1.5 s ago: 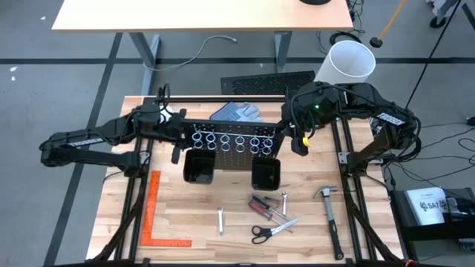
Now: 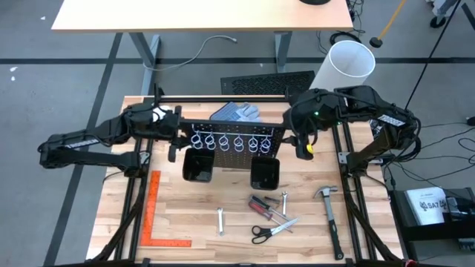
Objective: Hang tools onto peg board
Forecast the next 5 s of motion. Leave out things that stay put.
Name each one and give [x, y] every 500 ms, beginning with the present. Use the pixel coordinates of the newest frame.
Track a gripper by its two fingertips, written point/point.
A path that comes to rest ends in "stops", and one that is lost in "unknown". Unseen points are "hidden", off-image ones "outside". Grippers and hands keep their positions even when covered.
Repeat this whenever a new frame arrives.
robot's left gripper: [203, 131]/[203, 139] [188, 129]/[187, 137] [168, 127]/[168, 135] [163, 128]/[163, 128] [179, 137]/[179, 137] [173, 142]/[173, 142] [182, 143]/[182, 143] [187, 148]/[187, 148] stops
robot's right gripper: [277, 141]/[276, 129] [282, 142]/[281, 131] [293, 140]/[293, 134] [291, 146]/[291, 146] [294, 151]/[294, 151] [302, 154]/[302, 154] [302, 157]/[302, 157] stops

